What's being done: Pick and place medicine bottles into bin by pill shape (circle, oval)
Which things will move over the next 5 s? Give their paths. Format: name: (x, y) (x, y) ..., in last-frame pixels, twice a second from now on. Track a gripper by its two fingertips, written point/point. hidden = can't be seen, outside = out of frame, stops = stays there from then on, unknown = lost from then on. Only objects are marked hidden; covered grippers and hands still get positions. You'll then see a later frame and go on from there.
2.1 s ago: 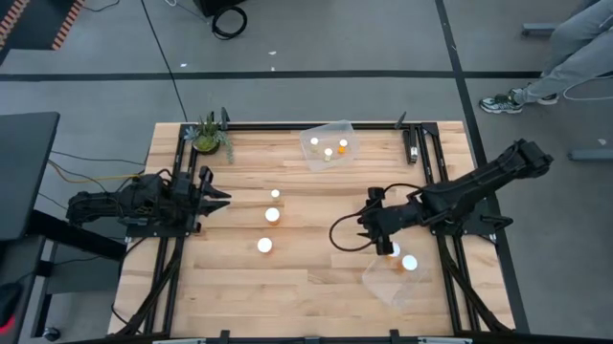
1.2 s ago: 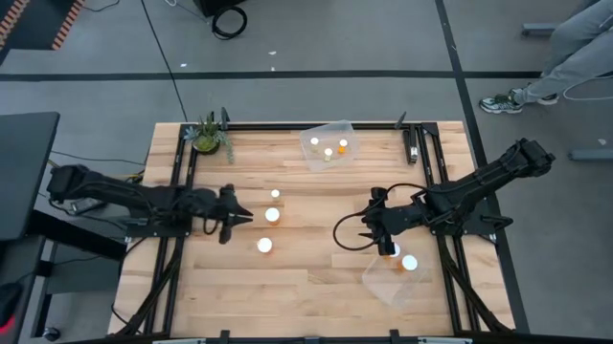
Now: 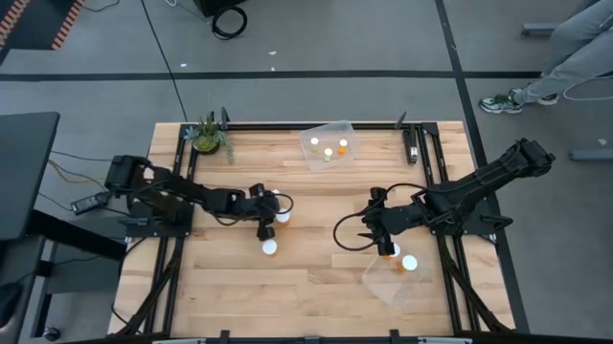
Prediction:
large amber bottle with white cap: (270, 247) (274, 251) (273, 253) (273, 253) (273, 253) (275, 254) (283, 256) (292, 257) (297, 257) (302, 258) (306, 258)
large amber bottle with white cap: (283, 217) (295, 221) stops
robot's left gripper: (278, 212)/(279, 216) (291, 212)/(292, 217) (288, 216)/(289, 221) (271, 223)/(272, 228) (262, 241)/(263, 246) (267, 250)/(268, 255) (278, 254)/(278, 259) (283, 254)/(283, 259) (289, 256)/(290, 261) (297, 259)/(297, 263) (297, 261)/(296, 266)
robot's right gripper: (358, 235)/(356, 216) (358, 235)/(356, 217) (358, 235)/(356, 217) (358, 235)/(356, 217) (358, 235)/(356, 217) (358, 235)/(356, 217) (358, 235)/(356, 217) (358, 235)/(356, 217) (358, 235)/(356, 217) (357, 235)/(355, 217) (349, 244)/(347, 226)

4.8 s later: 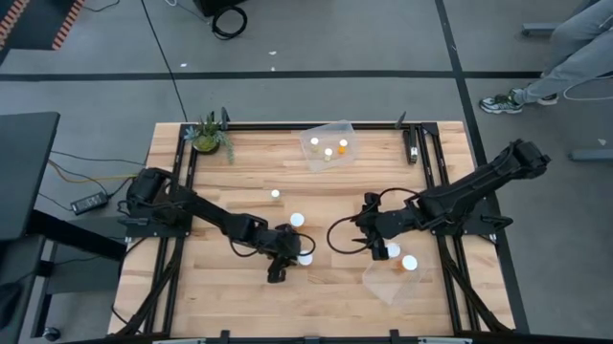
robot's left gripper: (296, 260)/(295, 265) (293, 259)/(293, 264) (287, 251)/(286, 256) (281, 249)/(280, 254) (278, 249)/(277, 254) (273, 244)/(272, 250) (268, 245)/(268, 250) (261, 240)/(259, 245) stops
robot's right gripper: (353, 240)/(351, 222) (344, 251)/(341, 233) (334, 261)/(331, 243) (317, 265)/(312, 246) (314, 263)/(309, 244) (311, 265)/(306, 246) (303, 268)/(298, 250) (297, 269)/(292, 251) (300, 272)/(294, 255) (305, 271)/(299, 254) (306, 268)/(301, 253)

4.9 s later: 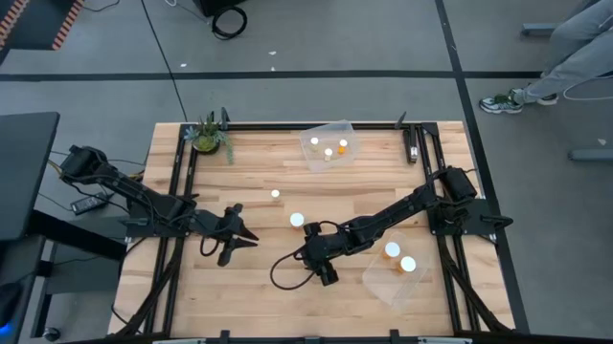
large amber bottle with white cap: hidden hidden hidden (348, 272) (371, 276) (380, 273) stops
robot's right gripper: (306, 268)/(301, 252) (309, 266)/(305, 251) (322, 269)/(316, 253) (347, 282)/(340, 265) (369, 286)/(361, 269) (379, 279)/(373, 262) (379, 273)/(376, 257) (376, 279)/(372, 263) (375, 279)/(371, 262) (375, 279)/(371, 261) (362, 269)/(358, 251)

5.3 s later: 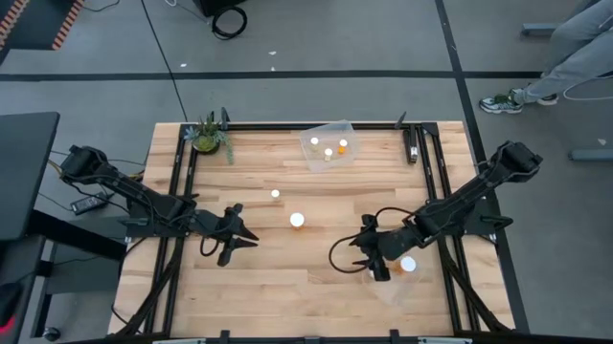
robot's right gripper: (353, 264)/(350, 246) (336, 254)/(334, 237) (318, 240)/(317, 224) (300, 236)/(297, 219) (294, 226)/(292, 209) (287, 224)/(285, 206) (289, 229)/(286, 211) (292, 231)/(289, 214) (296, 231)/(293, 214) stops

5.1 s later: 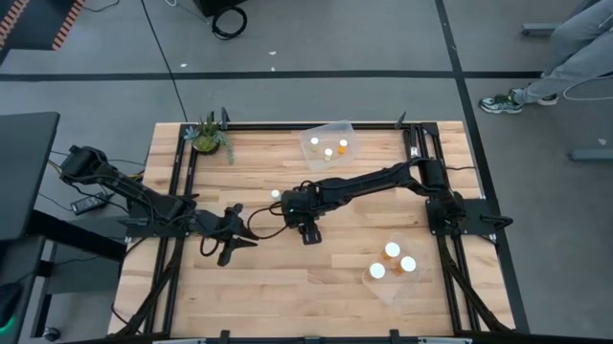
robot's right gripper: (299, 230)/(297, 217) (313, 253)/(308, 239) (334, 276)/(327, 261) (363, 284)/(357, 268) (394, 290)/(390, 274) (399, 286)/(397, 270) (396, 286)/(396, 271) (395, 289)/(394, 270) (396, 285)/(394, 266) (389, 265)/(384, 245) (388, 259)/(381, 240)

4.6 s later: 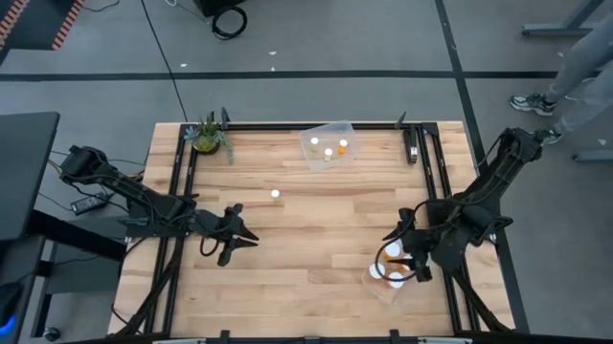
robot's left gripper: (259, 240)/(258, 245) (259, 240)/(258, 245) (259, 240)/(258, 245) (259, 240)/(258, 245) (259, 240)/(258, 245) (259, 240)/(258, 245) (267, 221)/(266, 226) (268, 213)/(268, 217) (268, 211)/(268, 215) (271, 191)/(272, 195) (286, 186)/(288, 189)
robot's right gripper: (388, 262)/(383, 241) (387, 257)/(380, 238) (380, 247)/(374, 232) (377, 238)/(373, 226) (382, 239)/(377, 228) (382, 238)/(377, 227) (386, 232)/(380, 221) (377, 228)/(374, 217) (383, 218)/(380, 207) stops

